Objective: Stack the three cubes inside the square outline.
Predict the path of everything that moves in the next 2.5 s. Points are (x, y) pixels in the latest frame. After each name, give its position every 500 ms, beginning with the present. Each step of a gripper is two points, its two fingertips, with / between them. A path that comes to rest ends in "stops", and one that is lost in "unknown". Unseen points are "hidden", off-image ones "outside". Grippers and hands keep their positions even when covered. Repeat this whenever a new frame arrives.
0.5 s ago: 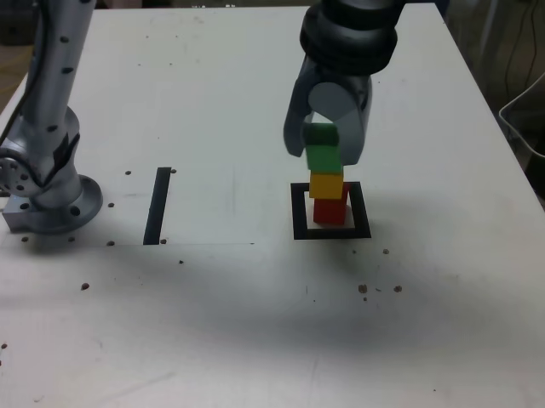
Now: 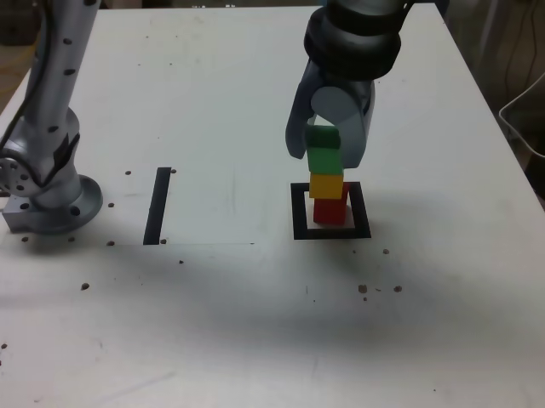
gripper: (330, 155)/(314, 150) (359, 164)/(313, 149) (382, 172)/(305, 144) (374, 144)/(292, 121) (285, 127)/(202, 104) (213, 152)/(134, 130)

